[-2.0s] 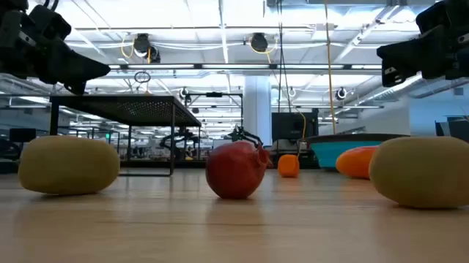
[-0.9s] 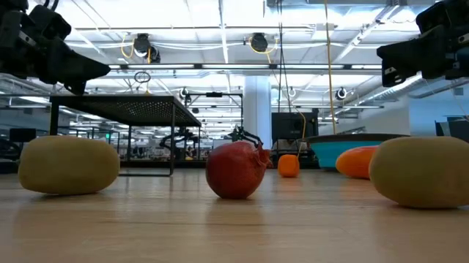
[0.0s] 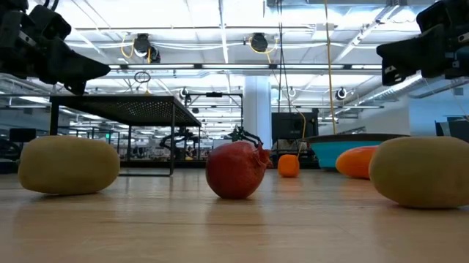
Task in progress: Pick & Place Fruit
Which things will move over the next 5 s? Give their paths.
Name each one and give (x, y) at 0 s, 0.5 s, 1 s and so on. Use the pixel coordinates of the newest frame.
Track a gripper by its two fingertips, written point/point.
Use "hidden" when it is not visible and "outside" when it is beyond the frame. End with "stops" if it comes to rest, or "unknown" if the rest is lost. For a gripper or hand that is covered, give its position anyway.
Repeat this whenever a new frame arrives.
robot's left gripper: (110, 71)/(109, 70) (110, 71)/(109, 70) (110, 71)/(109, 70) (110, 68)/(109, 67) (112, 46)/(111, 45) (109, 20)/(108, 18) (107, 12)/(106, 10) (111, 18)/(110, 16) stops
robot's right gripper: (378, 74)/(378, 74) (378, 73)/(378, 73) (378, 68)/(378, 68) (360, 42)/(360, 42) (349, 33)/(349, 33) (321, 60)/(321, 60) (342, 95)/(342, 95) (356, 126)/(357, 126) (359, 133)/(366, 132) (358, 149)/(367, 147) (358, 150)/(361, 150)

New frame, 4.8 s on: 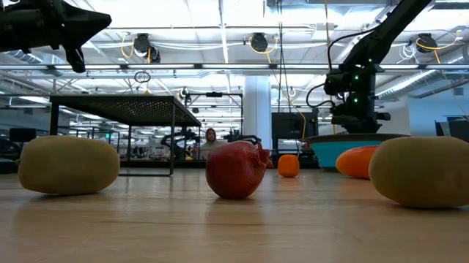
teal collapsible colander: (355, 152) (341, 150) (326, 133) (293, 75) (258, 40) (247, 34) (245, 35) (245, 35) (240, 34) (232, 33) (228, 39)
robot's left gripper: (111, 18)/(110, 16) (111, 18)/(110, 16) (106, 5)/(105, 3) (117, 17)/(117, 15) (154, 1)/outside (197, 12)/(198, 11) (208, 18)/(210, 17) (210, 34)/(218, 26) (208, 37)/(217, 28) (206, 42)/(212, 36) (206, 50)/(206, 50)
robot's right gripper: (357, 151)/(363, 149) (358, 150)/(359, 150) (347, 118)/(347, 118) (311, 64)/(312, 64) (280, 36)/(281, 36) (268, 36)/(269, 36) (268, 36)/(269, 37) (268, 35)/(268, 35) (268, 31)/(268, 32) (256, 28)/(257, 28) (253, 33)/(256, 34)

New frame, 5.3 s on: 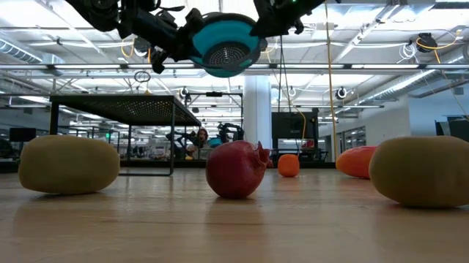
teal collapsible colander: (225, 45) (211, 51) (197, 56) (181, 61) (164, 66) (160, 74) (159, 83) (158, 90) stops
robot's left gripper: (201, 54)/(201, 54) (186, 63)/(186, 63) (171, 61)/(171, 61) (156, 67)/(156, 67) (140, 75)/(140, 75) (129, 86)/(129, 86) (141, 95)/(141, 95) (133, 98)/(133, 98) stops
robot's right gripper: (251, 35)/(258, 37) (270, 46)/(282, 44) (280, 60)/(281, 61) (293, 52)/(293, 52) (306, 60)/(306, 60) (309, 60)/(309, 60) (310, 61)/(310, 61) (312, 63)/(312, 63) stops

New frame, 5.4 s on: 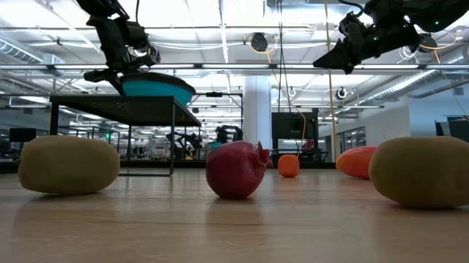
robot's left gripper: (128, 100)/(136, 97) (123, 102)/(140, 96) (114, 89)/(131, 83) (111, 61)/(122, 55) (104, 37)/(105, 36) (116, 23)/(116, 23) (113, 44)/(113, 44) (93, 52)/(93, 52) (92, 55)/(93, 54) stops
robot's right gripper: (312, 64)/(312, 64) (312, 64)/(312, 64) (312, 63)/(312, 63) (312, 64)/(312, 64) (312, 64)/(312, 64) (313, 64)/(313, 64) (309, 62)/(309, 62) (309, 54)/(309, 54) (330, 42)/(328, 43) (365, 67)/(351, 76) (390, 78)/(372, 95)

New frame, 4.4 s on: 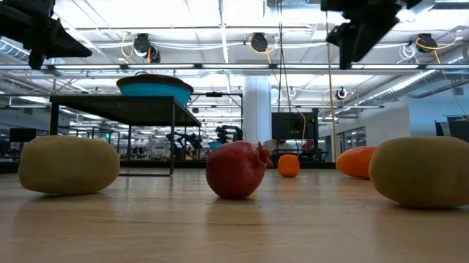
red-orange mango: (374, 163) (374, 163) (374, 163) (374, 163) (374, 163) (374, 163) (374, 163) (374, 163) (374, 163) (365, 151) (311, 94)
robot's left gripper: (92, 55)/(92, 55) (92, 56)/(92, 55) (92, 57)/(92, 56) (92, 57)/(92, 56) (92, 57)/(92, 56) (92, 56)/(92, 55) (92, 56)/(92, 55) (92, 56)/(92, 55) (92, 56)/(92, 55) (92, 56)/(93, 55) (96, 31)/(96, 29)
robot's right gripper: (357, 64)/(345, 71) (388, 76)/(370, 92) (407, 100)/(388, 113) (412, 110)/(396, 121) (397, 109)/(385, 123) (379, 109)/(372, 123) (366, 121)/(364, 130) (370, 165)/(370, 166) (380, 173)/(378, 173) (384, 168)/(385, 172) (308, 99)/(311, 110)

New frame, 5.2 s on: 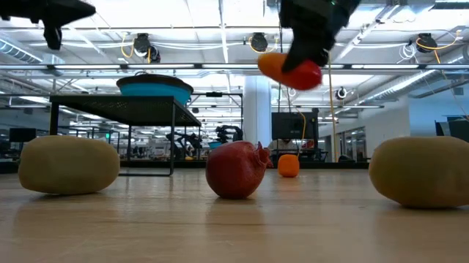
red-orange mango: (290, 71) (251, 12) (251, 5) (254, 3) (257, 1) (260, 0) (264, 0) (263, 0) stops
robot's left gripper: (96, 10)/(95, 8) outside outside outside outside outside outside outside outside outside (252, 2)/outside
robot's right gripper: (283, 73)/(287, 82) (240, 15)/(249, 24) (239, 9)/(249, 14) (241, 15)/(250, 17) (244, 4)/(251, 3) (251, 3)/outside (254, 3)/outside (253, 3)/outside (249, 5)/(259, 2) (249, 5)/(260, 1) (256, 18)/(271, 12)

